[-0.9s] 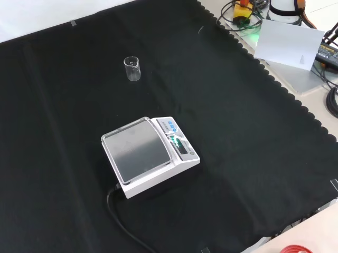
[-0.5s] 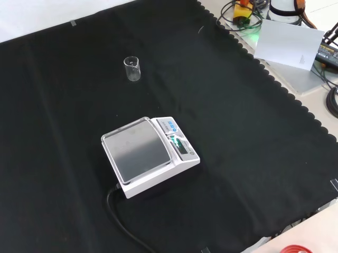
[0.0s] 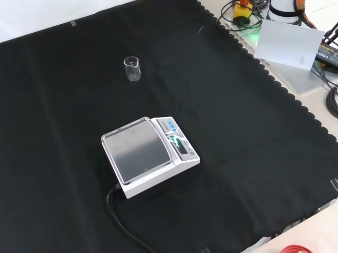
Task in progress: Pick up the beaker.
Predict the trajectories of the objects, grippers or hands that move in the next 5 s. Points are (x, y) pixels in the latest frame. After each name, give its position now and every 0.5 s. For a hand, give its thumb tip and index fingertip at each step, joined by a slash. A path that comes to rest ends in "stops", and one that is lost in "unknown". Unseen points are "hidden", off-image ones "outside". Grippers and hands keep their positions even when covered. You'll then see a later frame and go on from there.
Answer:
white robot hand: outside (176, 15)/(143, 5) (169, 31)/(138, 21) (164, 42)/(134, 35) (158, 48)/(129, 43) (152, 53)/(124, 48) (147, 61)/(119, 56) (149, 66)/(120, 62) (150, 69)/(120, 65) (146, 71)/(119, 70) (140, 69)/(126, 69)

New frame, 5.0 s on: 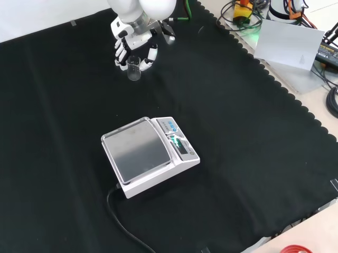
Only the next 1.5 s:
glass beaker: (134, 68) (132, 69) (130, 65) (128, 55)
white robot hand: (140, 69)/(126, 69) (139, 70)/(124, 69) (137, 66)/(122, 65) (135, 56)/(119, 55)

